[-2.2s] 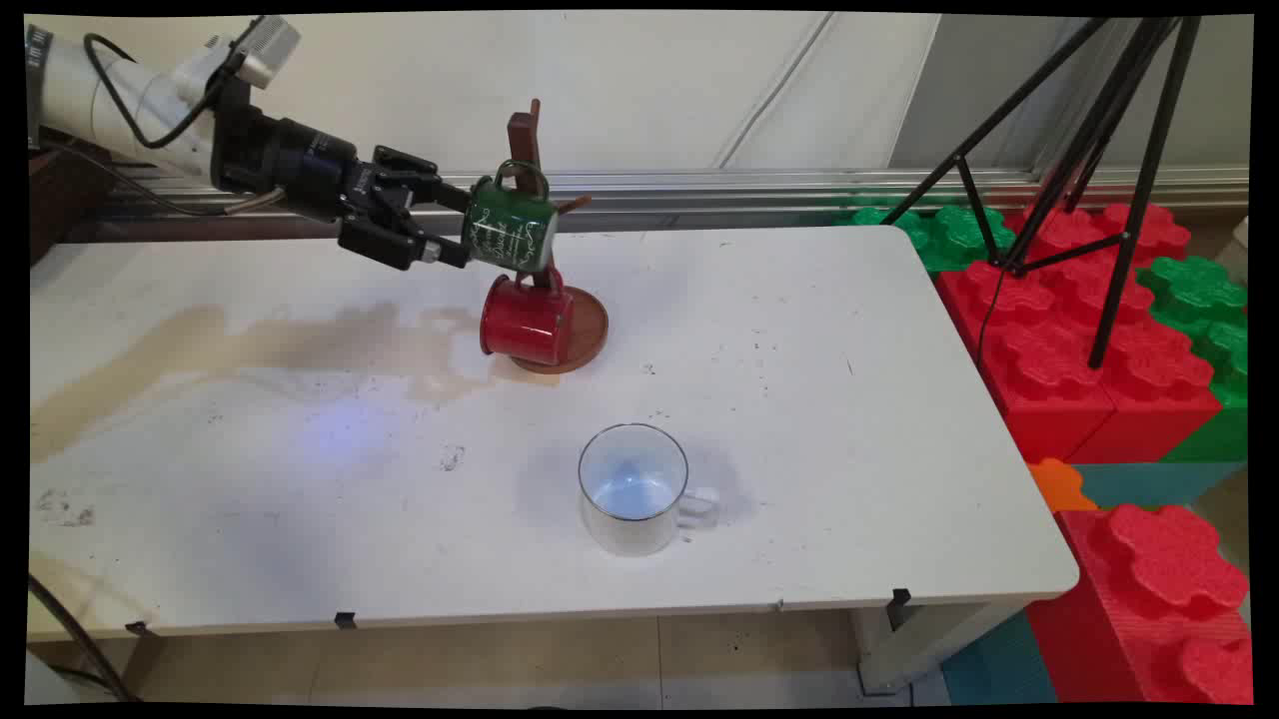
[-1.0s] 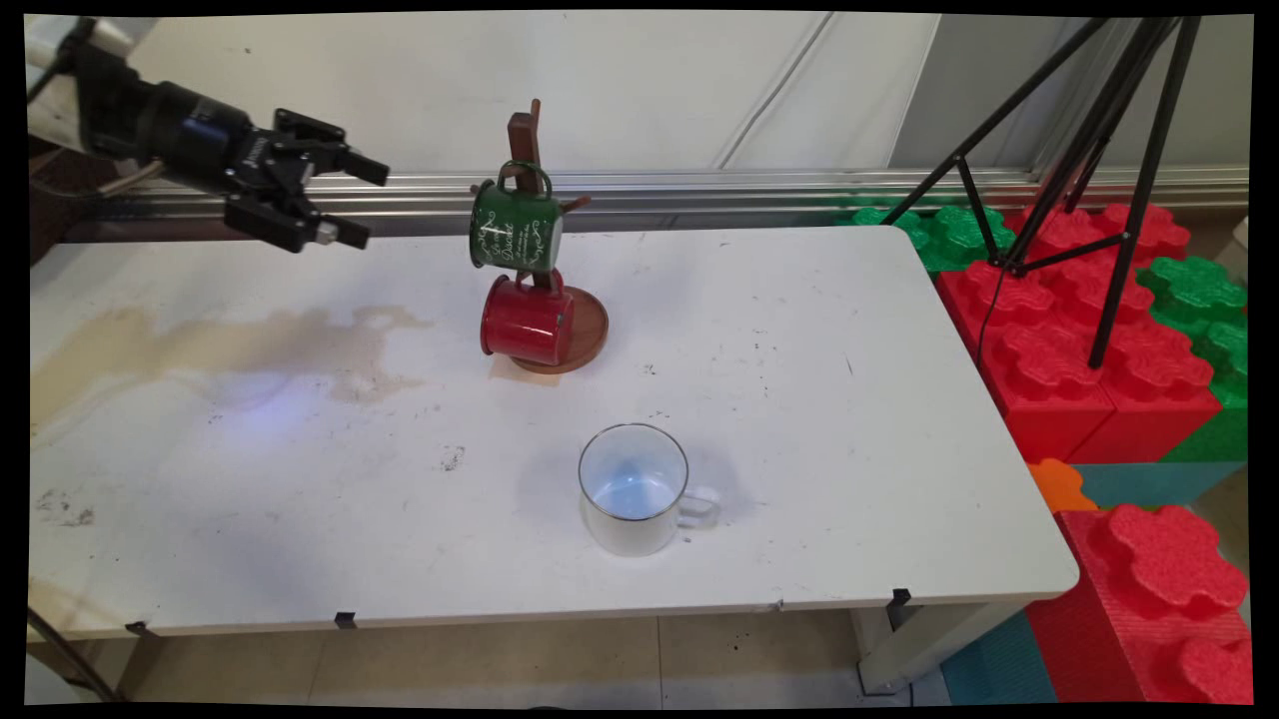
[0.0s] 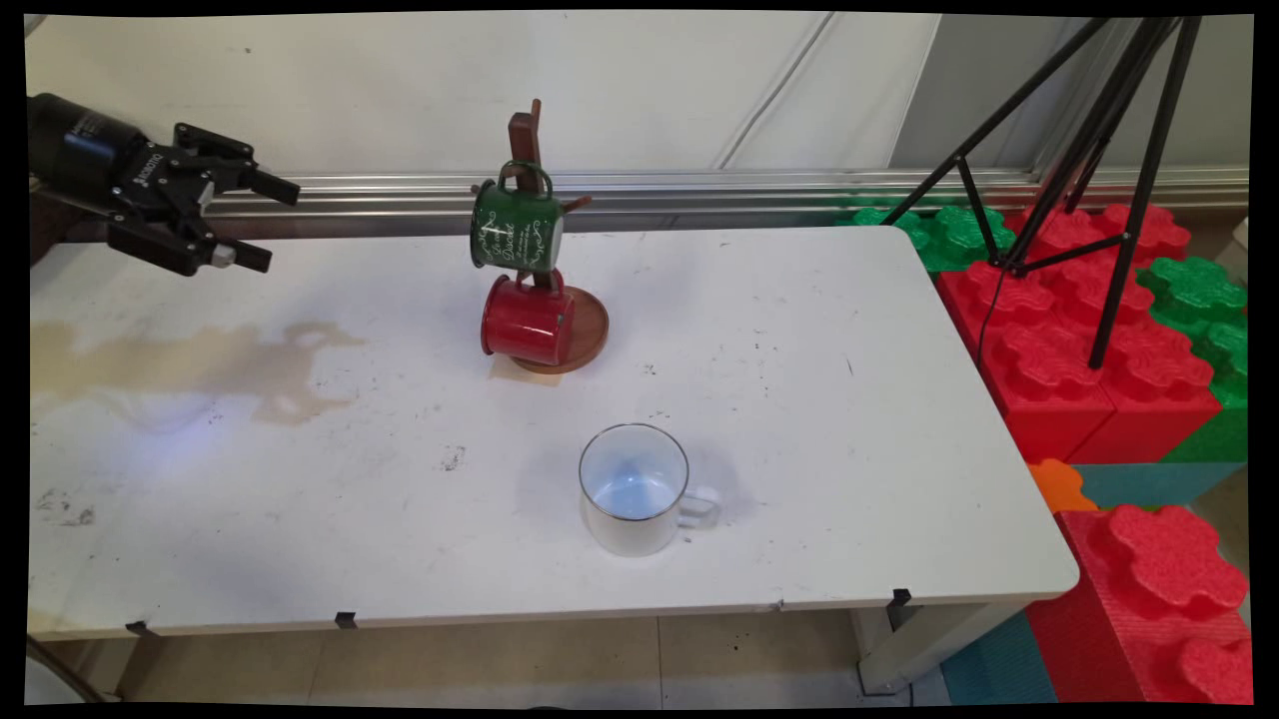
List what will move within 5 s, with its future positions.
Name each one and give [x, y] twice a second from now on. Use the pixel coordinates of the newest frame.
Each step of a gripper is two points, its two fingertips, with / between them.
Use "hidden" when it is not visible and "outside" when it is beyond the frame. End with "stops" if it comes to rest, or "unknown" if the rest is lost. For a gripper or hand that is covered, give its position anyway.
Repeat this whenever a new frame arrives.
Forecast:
black robot gripper: [268, 262]/[296, 196] [279, 273]/[305, 208] [291, 284]/[314, 220] [310, 299]/[330, 236] [356, 325]/[369, 264] [391, 340]/[400, 283] [415, 344]/[424, 289] [440, 347]/[447, 295] [462, 351]/[468, 301] [479, 355]/[485, 305] [493, 365]/[499, 314]

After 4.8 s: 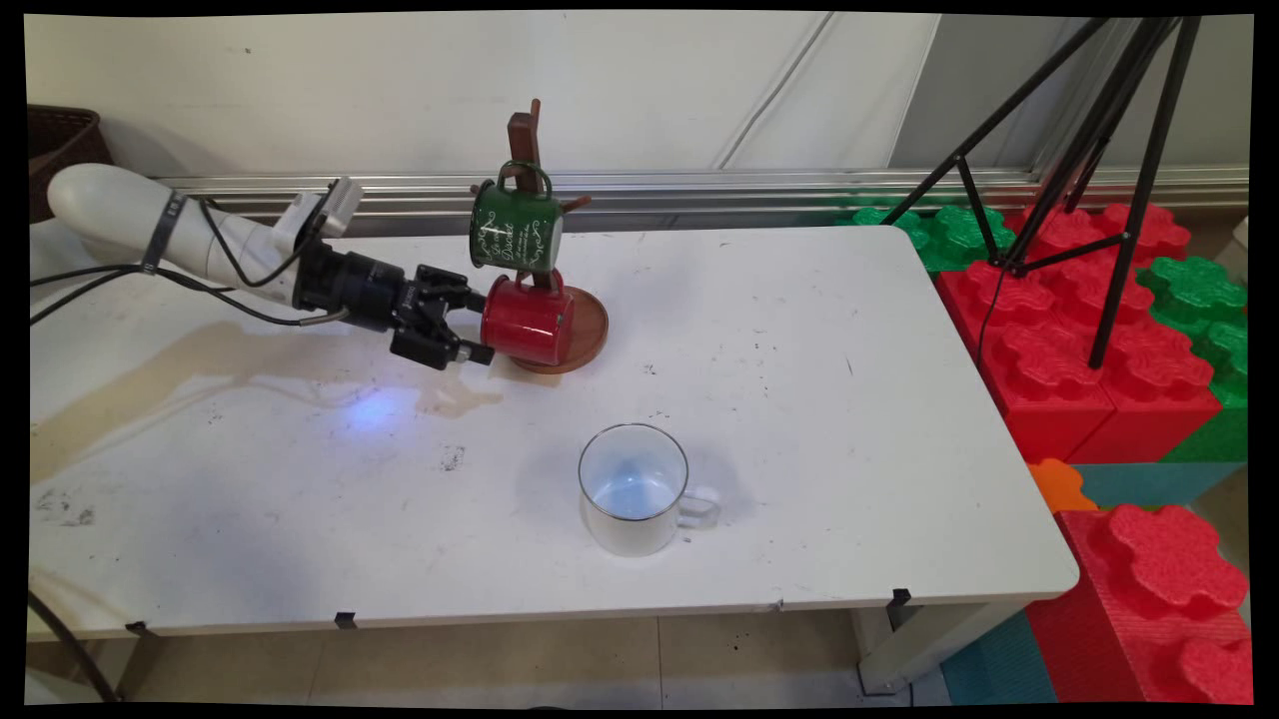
red mug: [526, 320] [526, 320] [526, 320] [526, 320] [526, 320] [527, 320] [528, 320] [527, 320] [522, 324] [508, 335] [478, 357]
black robot gripper: [490, 357]/[496, 308] [498, 377]/[504, 323] [499, 386]/[507, 328] [505, 378]/[511, 323] [512, 367]/[517, 321] [522, 355]/[523, 335] [524, 353]/[524, 341] [519, 352]/[521, 340] [516, 355]/[518, 344] [499, 369]/[501, 357] [466, 393]/[470, 382]

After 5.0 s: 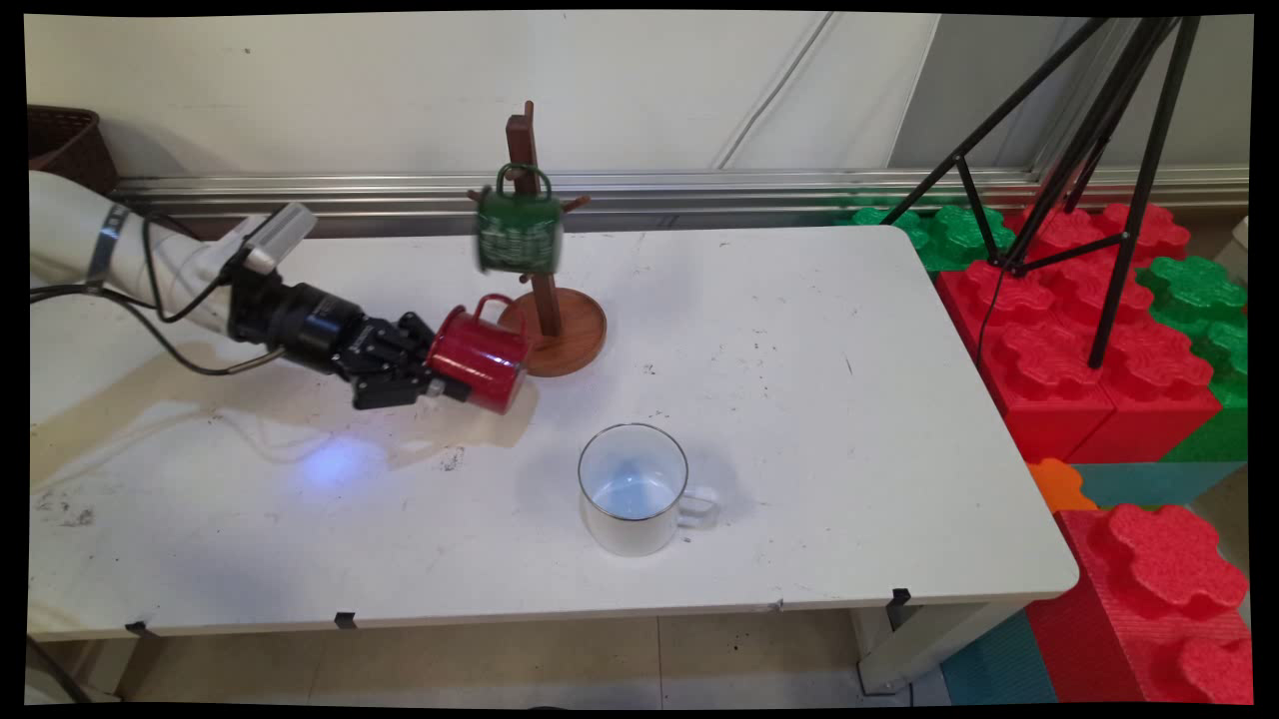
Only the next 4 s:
red mug: [478, 357] [433, 361] [388, 351] [356, 351] [326, 353] [296, 355] [285, 365] [293, 372] [300, 373]
black robot gripper: [466, 393]/[470, 382] [419, 401]/[423, 389] [372, 389]/[376, 379] [338, 389]/[343, 379] [306, 390]/[313, 380] [274, 391]/[282, 381] [263, 401]/[271, 391] [269, 408]/[277, 398] [276, 411]/[284, 401]

